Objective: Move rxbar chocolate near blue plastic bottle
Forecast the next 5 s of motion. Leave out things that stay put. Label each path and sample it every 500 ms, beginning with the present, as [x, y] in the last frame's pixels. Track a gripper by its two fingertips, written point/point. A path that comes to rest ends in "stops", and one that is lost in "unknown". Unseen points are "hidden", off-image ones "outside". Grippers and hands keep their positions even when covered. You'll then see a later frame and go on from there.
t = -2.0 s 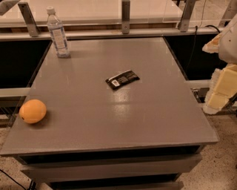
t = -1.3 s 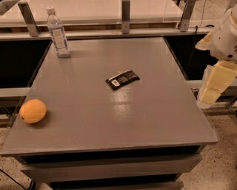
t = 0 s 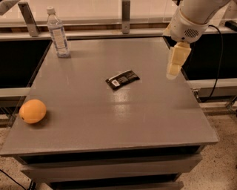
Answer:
robot gripper: [171, 77]/[163, 34] [168, 72]/[163, 30] [166, 66]/[166, 24] [165, 62]/[169, 21] [163, 61]/[170, 22] [158, 60]/[167, 23] [154, 62]/[163, 28] [149, 68]/[154, 36] [143, 73]/[143, 44] [137, 79]/[133, 49] [134, 81]/[128, 55]

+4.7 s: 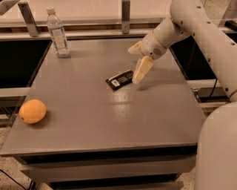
black rxbar chocolate bar: [123, 80] [123, 80] [123, 80] [123, 80] [123, 79] [122, 78] [122, 68] [122, 54] [118, 48] [111, 44] [105, 40]
robot gripper: [136, 81]/[129, 50] [133, 82]/[127, 57] [131, 83]/[125, 64] [129, 83]/[124, 69] [128, 82]/[124, 70] [127, 80]/[124, 69] [127, 69]/[124, 59] [127, 57]/[125, 46] [121, 51]/[121, 40] [114, 47]/[114, 38] [107, 44]/[108, 35]

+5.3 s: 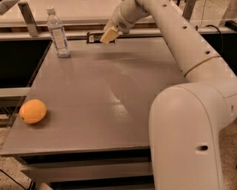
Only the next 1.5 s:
black rxbar chocolate bar: [101, 38] [91, 37] [86, 38] [85, 39]
robot gripper: [103, 41]/[104, 32] [94, 40]/[95, 31] [89, 41]/[91, 32] [87, 42]/[89, 34]

